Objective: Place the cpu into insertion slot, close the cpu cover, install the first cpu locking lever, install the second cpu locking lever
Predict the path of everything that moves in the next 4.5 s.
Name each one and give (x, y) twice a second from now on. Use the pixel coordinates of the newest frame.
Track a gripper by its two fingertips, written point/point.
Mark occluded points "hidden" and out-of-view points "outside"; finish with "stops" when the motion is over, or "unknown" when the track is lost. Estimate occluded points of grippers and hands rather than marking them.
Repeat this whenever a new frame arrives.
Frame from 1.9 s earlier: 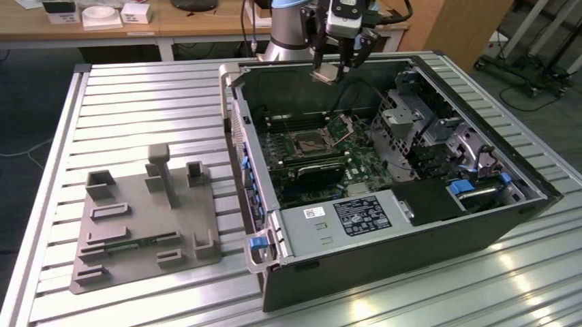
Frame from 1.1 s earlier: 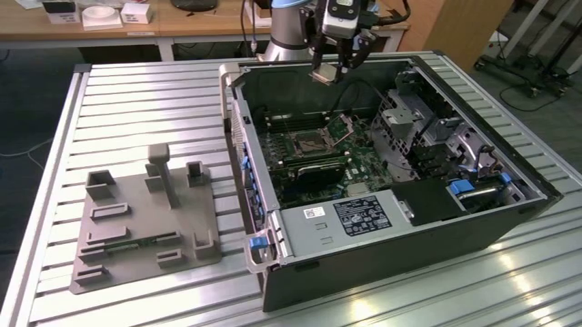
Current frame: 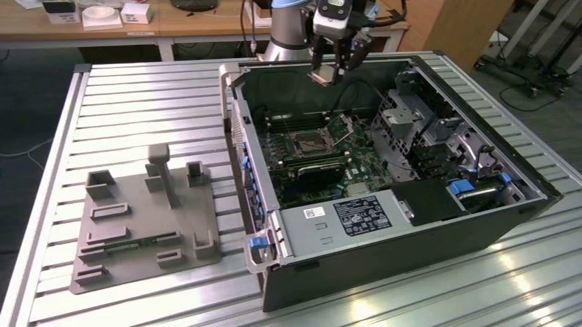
silver CPU chip: (325, 74) (324, 75) (322, 76) (321, 78) (320, 81) (318, 85) (317, 90) (316, 94) stops
gripper: (336, 88)/(318, 76) (335, 89)/(318, 76) (334, 89)/(318, 76) (331, 92)/(316, 79) (329, 95)/(315, 82) (328, 100)/(315, 86) (327, 104)/(316, 90) (325, 108)/(316, 93) stops

